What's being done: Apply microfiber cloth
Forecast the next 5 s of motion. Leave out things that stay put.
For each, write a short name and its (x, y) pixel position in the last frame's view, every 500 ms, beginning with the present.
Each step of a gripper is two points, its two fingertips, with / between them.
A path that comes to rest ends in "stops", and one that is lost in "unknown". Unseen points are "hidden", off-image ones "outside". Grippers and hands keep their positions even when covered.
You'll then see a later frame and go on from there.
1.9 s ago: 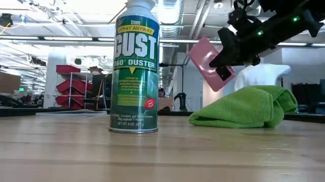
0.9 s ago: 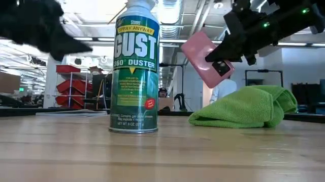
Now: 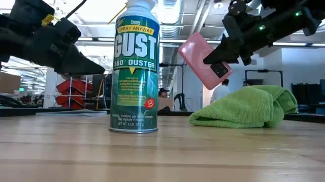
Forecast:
green microfiber cloth: (247, 108) (247, 108) (247, 108) (247, 108) (247, 108) (247, 108) (247, 108) (251, 108) (265, 111) (252, 103) (232, 94)
pink smartphone: (205, 61) (204, 62) (202, 62) (204, 62) (206, 63) (208, 63) (209, 62) (210, 63) (211, 63) (216, 66) (222, 69)
left gripper: (105, 70)/(101, 71) (115, 90)/(110, 89) (132, 102)/(127, 101) (155, 104)/(149, 103) (179, 103)/(172, 104) (199, 105)/(190, 105) (211, 110)/(199, 108) (217, 110)/(209, 110) (233, 116)/(229, 117) (225, 93)/(221, 94) (210, 63)/(207, 64)
right gripper: (203, 61)/(206, 60) (202, 63)/(205, 62) (200, 63)/(203, 62) (202, 63)/(205, 62) (205, 63)/(208, 62) (207, 63)/(210, 62) (208, 62)/(211, 61) (208, 63)/(211, 62) (209, 63)/(212, 62) (214, 66)/(217, 65) (220, 69)/(223, 68)

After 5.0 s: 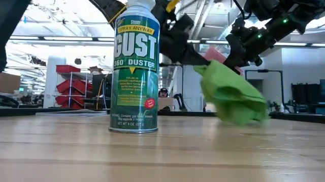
green microfiber cloth: (232, 94) (213, 76) (194, 59) (199, 66) (196, 51) (201, 63) (202, 52) (200, 51) (198, 50) (182, 37) (145, 63)
pink smartphone: (222, 69) (213, 67) (205, 65) (202, 48) (203, 60) (197, 41) (203, 55) (205, 59) (206, 64) (206, 68) (202, 68)
left gripper: (210, 63)/(207, 64) (199, 47)/(197, 48) (188, 31)/(186, 32) (191, 37)/(188, 38) (186, 31)/(183, 32) (190, 33)/(187, 34) (189, 28)/(186, 30) (187, 26)/(184, 27) (184, 23)/(181, 25) (168, 8)/(166, 10) (133, 38)/(131, 39)
right gripper: (220, 69)/(223, 68) (212, 66)/(215, 65) (204, 64)/(207, 63) (202, 48)/(205, 47) (202, 59)/(205, 58) (196, 39)/(199, 39) (202, 52)/(205, 51) (203, 57)/(206, 56) (205, 62)/(208, 61) (204, 66)/(207, 65) (199, 67)/(202, 66)

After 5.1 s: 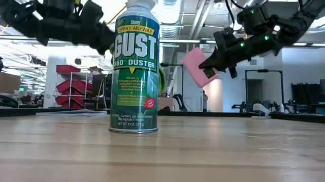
green microfiber cloth: (138, 68) (130, 87) (125, 101) (123, 107) (122, 110) (125, 110) (123, 110) stops
pink smartphone: (201, 68) (205, 88) (212, 103) (223, 111) (231, 118) (233, 123) stops
left gripper: (126, 43)/(124, 45) (113, 64)/(110, 66) (102, 83)/(100, 85) (98, 97)/(96, 100) (98, 104)/(92, 107) (99, 103)/(88, 106) (92, 103)/(83, 103) (89, 72)/(81, 72) (86, 41)/(79, 40) (77, 24)/(71, 26) (78, 22)/(71, 24)
right gripper: (199, 67)/(202, 66) (203, 86)/(206, 85) (209, 99)/(212, 99) (218, 106)/(221, 107) (231, 107)/(231, 105) (245, 99)/(240, 91) (249, 98)/(245, 90) (241, 75)/(241, 70) (234, 51)/(237, 49) (252, 44)/(254, 43) (263, 40)/(265, 39)

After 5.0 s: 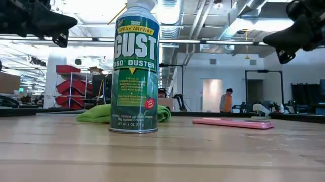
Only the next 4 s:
left gripper: (78, 22)/(71, 24) (80, 26)/(74, 27) (81, 29)/(74, 30) (82, 32)/(75, 33) (83, 35)/(76, 36) stops
right gripper: (263, 40)/(265, 39) (270, 33)/(272, 34) (268, 34)/(270, 35) (267, 35)/(269, 36) stops

